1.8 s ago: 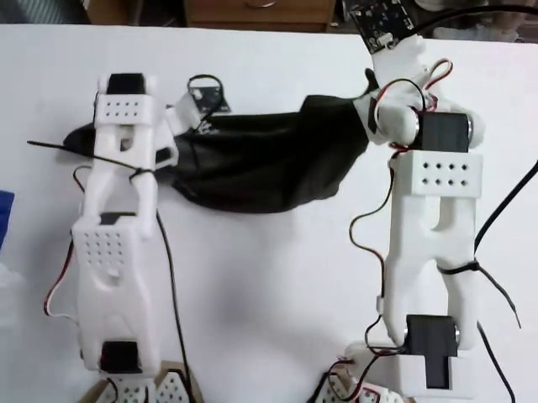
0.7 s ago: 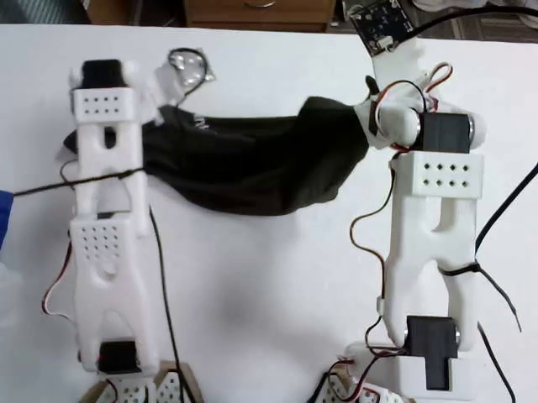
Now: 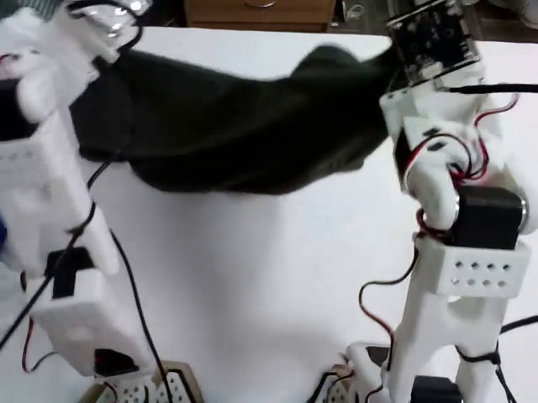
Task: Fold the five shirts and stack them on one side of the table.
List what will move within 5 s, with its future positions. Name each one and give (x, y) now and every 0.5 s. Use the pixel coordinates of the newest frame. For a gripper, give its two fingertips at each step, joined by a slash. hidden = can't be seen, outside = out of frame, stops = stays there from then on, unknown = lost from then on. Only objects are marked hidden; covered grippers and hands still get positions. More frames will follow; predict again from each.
black printed T-shirt: (244, 119) (234, 91) (263, 115) (280, 131) (290, 141) (292, 133) (288, 128) (268, 138) (247, 149) (233, 145) (235, 150)
left gripper: (86, 76)/(79, 71) (44, 55)/(35, 50) (30, 76)/(22, 71) (31, 78)/(22, 73) (34, 74)/(26, 70) (37, 68)/(29, 64) (42, 64)/(34, 60) (55, 70)/(47, 66) (69, 76)/(61, 72) (71, 62)/(63, 58) (86, 73)/(79, 69)
right gripper: (403, 76)/(412, 72) (450, 17)/(460, 13) (477, 34)/(489, 32) (495, 46)/(508, 44) (505, 54)/(519, 51) (496, 51)/(511, 49) (481, 48)/(495, 45) (438, 45)/(450, 42) (396, 42)/(405, 38) (375, 34)/(383, 30) (364, 43)/(372, 39)

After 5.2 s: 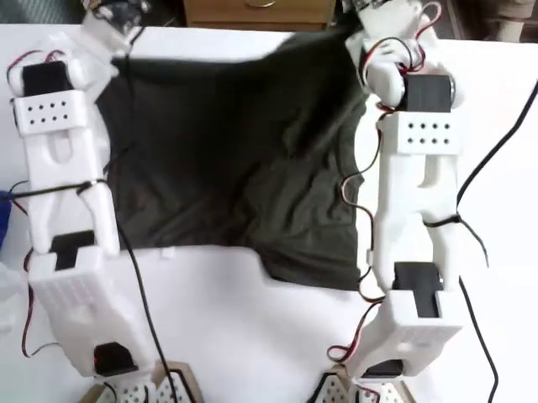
black printed T-shirt: (239, 158) (236, 175) (233, 193) (234, 202) stops
left gripper: (97, 86)/(90, 82) (92, 114)/(86, 110) (88, 142)/(82, 138) (93, 170)/(86, 166) (104, 200)/(97, 195) (97, 175)/(91, 170) (102, 195)/(95, 191) (110, 226)/(103, 222) (116, 238)/(103, 230) (109, 220)/(91, 208) (116, 206)/(97, 192)
right gripper: (360, 52)/(367, 48) (357, 94)/(365, 89) (355, 135)/(362, 130) (351, 170)/(358, 165) (347, 200)/(354, 195) (353, 171)/(360, 165) (351, 193)/(358, 188) (347, 229)/(354, 224) (343, 246)/(354, 237) (343, 236)/(359, 223) (344, 220)/(361, 207)

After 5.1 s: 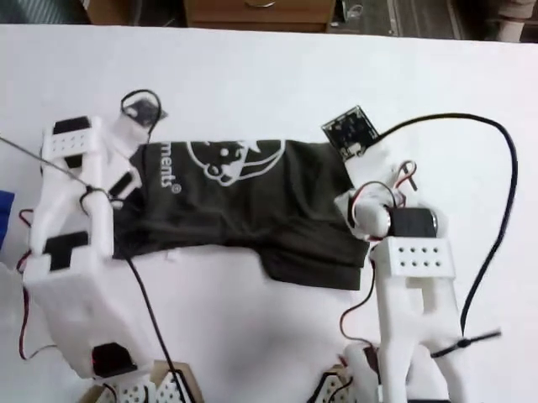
left gripper: (120, 206)/(102, 192) (125, 185)/(108, 171) (108, 185)/(91, 173) (112, 228)/(95, 217) (111, 224)/(94, 212) (104, 206)/(85, 195) (108, 210)/(91, 199) (112, 216)/(94, 204) stops
right gripper: (344, 218)/(361, 205) (330, 219)/(346, 206) (324, 199)/(339, 186) (319, 204)/(334, 192) (306, 225)/(321, 213) (293, 224)/(307, 212) (285, 235)/(297, 223) (290, 240)/(301, 228) (286, 264)/(295, 250) (278, 291)/(284, 271) (276, 302)/(281, 281)

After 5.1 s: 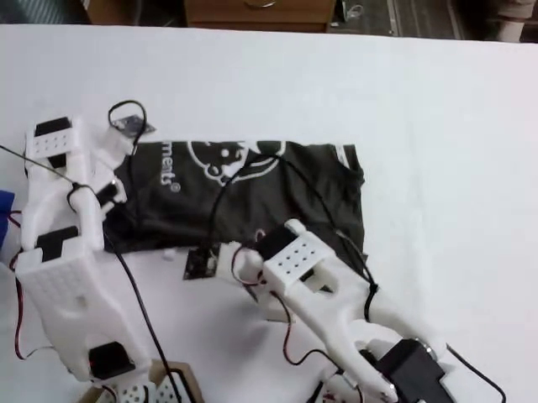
black printed T-shirt: (237, 204) (237, 204) (237, 204) (237, 204) (237, 203) (236, 201) (234, 192) (234, 192) (236, 197) (237, 201) (237, 201)
right gripper: (276, 304)/(281, 282) (280, 290)/(286, 270) (277, 296)/(281, 275) (279, 280)/(283, 264) (280, 266)/(283, 259) (277, 240)/(279, 233) (290, 195)/(292, 188) (288, 195)/(290, 183) (294, 197)/(298, 176) (295, 256)/(298, 230) (292, 296)/(294, 269)

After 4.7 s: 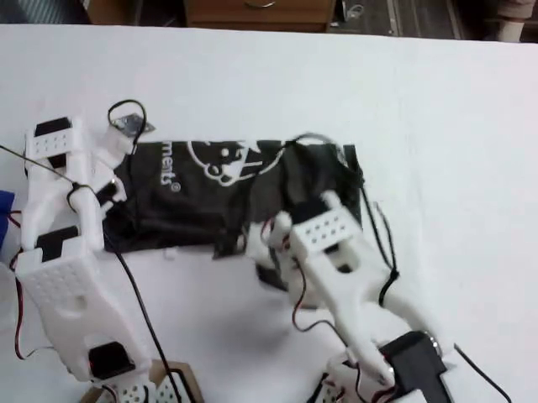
black printed T-shirt: (237, 201) (237, 201) (237, 201) (237, 201) (237, 201) (237, 201) (235, 196) (232, 191) stops
right gripper: (294, 295)/(297, 268) (291, 296)/(293, 270) (292, 293)/(293, 269) (292, 285)/(293, 276) (293, 264)/(293, 258) (292, 257)/(293, 250) (292, 221)/(293, 214) (294, 182)/(296, 176) (289, 171)/(291, 161) (292, 175)/(295, 158) (286, 185)/(290, 166)

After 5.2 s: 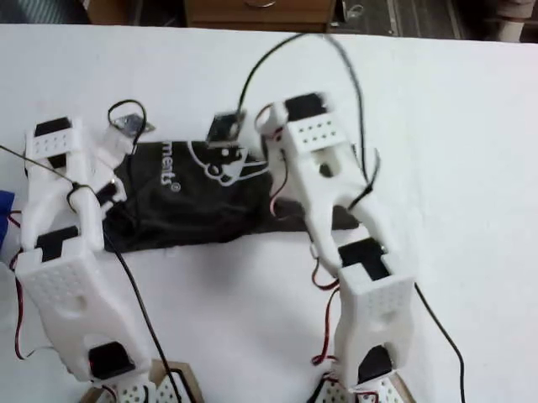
black printed T-shirt: (231, 191) (231, 191) (231, 193) (231, 193) (231, 193) (231, 193) (232, 193) (214, 192) (183, 189) (199, 190) (214, 191)
left gripper: (112, 216)/(94, 204) (112, 216)/(94, 204) (112, 216)/(94, 204) (107, 198)/(88, 187) (108, 186)/(82, 180) (110, 190)/(87, 186) (114, 187)/(101, 185) (99, 184)/(90, 182) (72, 179)/(65, 178) (131, 173)/(124, 171) (190, 167)/(182, 164)
right gripper: (280, 192)/(284, 174) (258, 201)/(261, 184) (254, 206)/(256, 189) (258, 178)/(262, 160) (314, 147)/(325, 133) (315, 146)/(327, 132) (315, 146)/(327, 132) (314, 146)/(326, 132) (312, 147)/(324, 133) (342, 135)/(355, 122) (372, 123)/(387, 111)

